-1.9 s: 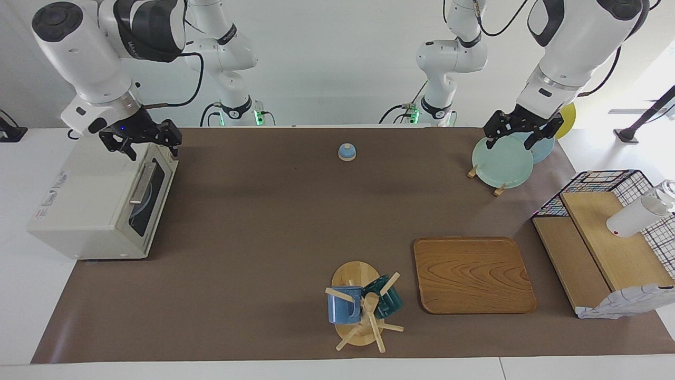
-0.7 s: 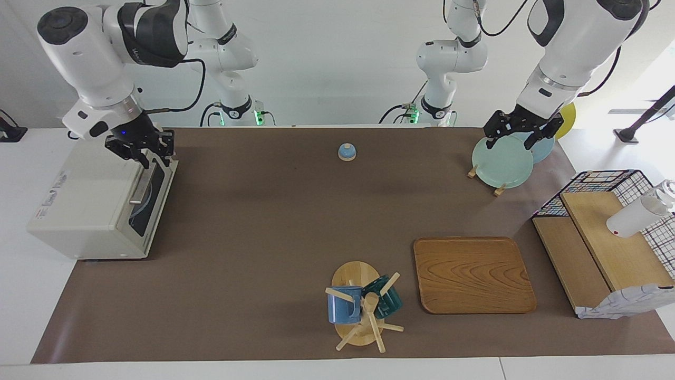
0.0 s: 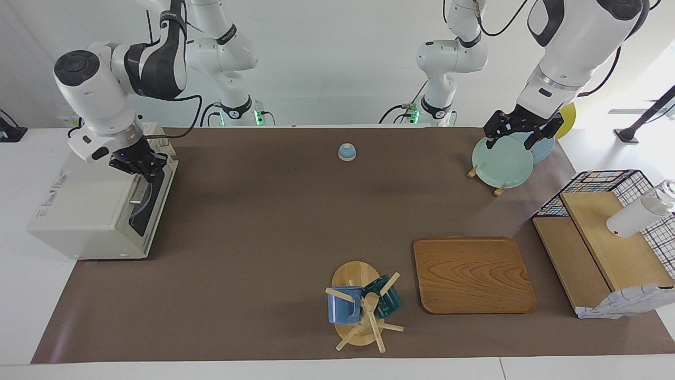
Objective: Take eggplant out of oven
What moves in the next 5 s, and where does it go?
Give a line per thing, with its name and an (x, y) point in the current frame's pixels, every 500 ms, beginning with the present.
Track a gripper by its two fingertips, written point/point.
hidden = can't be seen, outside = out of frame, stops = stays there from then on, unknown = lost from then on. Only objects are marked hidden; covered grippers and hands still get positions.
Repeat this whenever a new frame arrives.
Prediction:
toaster oven door: (150, 199) (150, 199) (151, 200) (158, 202) (168, 205) (180, 211) stops
robot's right gripper: (150, 180)/(151, 180) (145, 180)/(145, 180) (147, 181)/(147, 181) (162, 185)/(162, 185) (193, 204)/(194, 204) (212, 219)/(212, 219) (223, 222)/(224, 222) (197, 202)/(215, 202) (179, 198)/(194, 200) (182, 197)/(191, 198) (185, 196)/(186, 196)

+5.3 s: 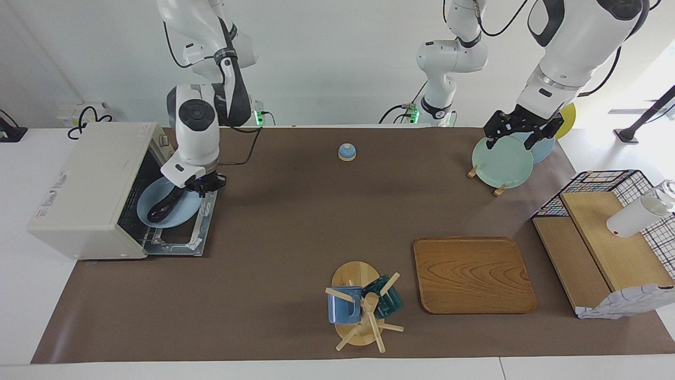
light blue plate: (169, 202) (228, 203) (283, 204) (326, 206) (336, 207) stops
dark purple eggplant: (167, 203) (220, 203) (276, 204) (319, 205) (331, 207) (340, 209) (340, 209) (334, 208) stops
robot's left gripper: (491, 147)/(527, 146) (491, 147)/(527, 146) (491, 147)/(527, 146) (498, 147)/(533, 146) (499, 147)/(534, 147) (500, 149)/(535, 148) (496, 153)/(532, 153) (414, 177)/(447, 184) (340, 197)/(368, 206) (323, 202)/(350, 210) (321, 203)/(347, 211)
robot's right gripper: (201, 196)/(202, 196) (257, 193)/(258, 193) (326, 200)/(326, 199) (355, 198)/(356, 198) (365, 200)/(366, 200) (361, 201)/(372, 200) (312, 198)/(325, 199) (257, 203)/(265, 204) (228, 209)/(234, 210) (222, 209)/(227, 210) (214, 211)/(219, 211)

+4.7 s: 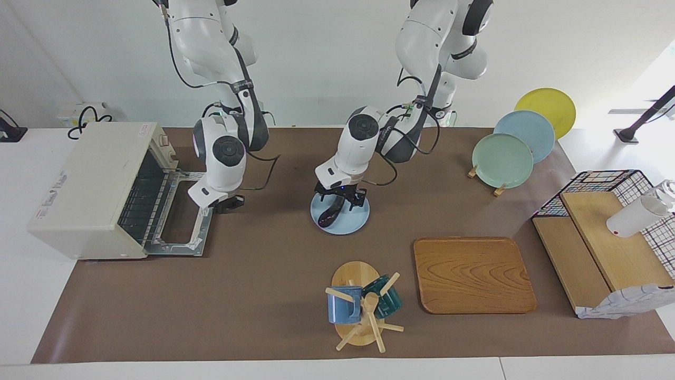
toaster oven door: (185, 213) (184, 213) (184, 212) (174, 206) (155, 201) stops
dark purple eggplant: (332, 208) (332, 208) (335, 210) (375, 217) (437, 236) (452, 253) (464, 266) (469, 268) stops
robot's left gripper: (322, 203)/(349, 211) (322, 204)/(346, 212) (333, 210)/(342, 213) (371, 214)/(382, 215) (431, 234)/(442, 234) (455, 256)/(465, 257) (460, 263)/(471, 263) (465, 265)/(476, 266) (466, 266)/(477, 267) (466, 265)/(490, 266) (486, 235)/(518, 236)
robot's right gripper: (216, 211)/(221, 211) (214, 211)/(219, 211) (213, 209)/(217, 209) (197, 196)/(200, 195) (157, 181)/(162, 181) (142, 174)/(149, 174) (165, 159)/(176, 158) (170, 158)/(182, 157) (182, 154)/(213, 150) (176, 153)/(213, 148) (163, 153)/(201, 150)

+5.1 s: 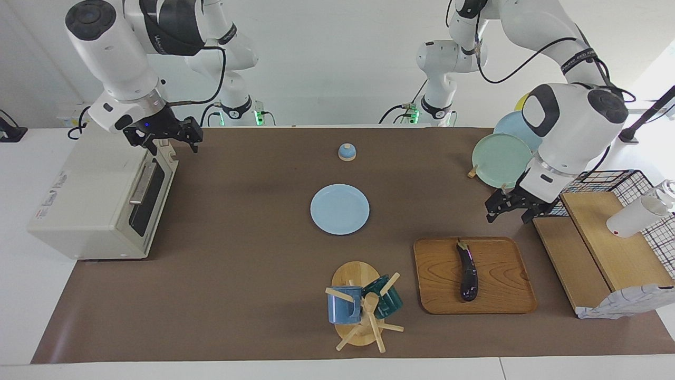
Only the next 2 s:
robot's left gripper: (492, 222)/(524, 222) (496, 164)/(532, 163) (490, 139)/(525, 137) stops

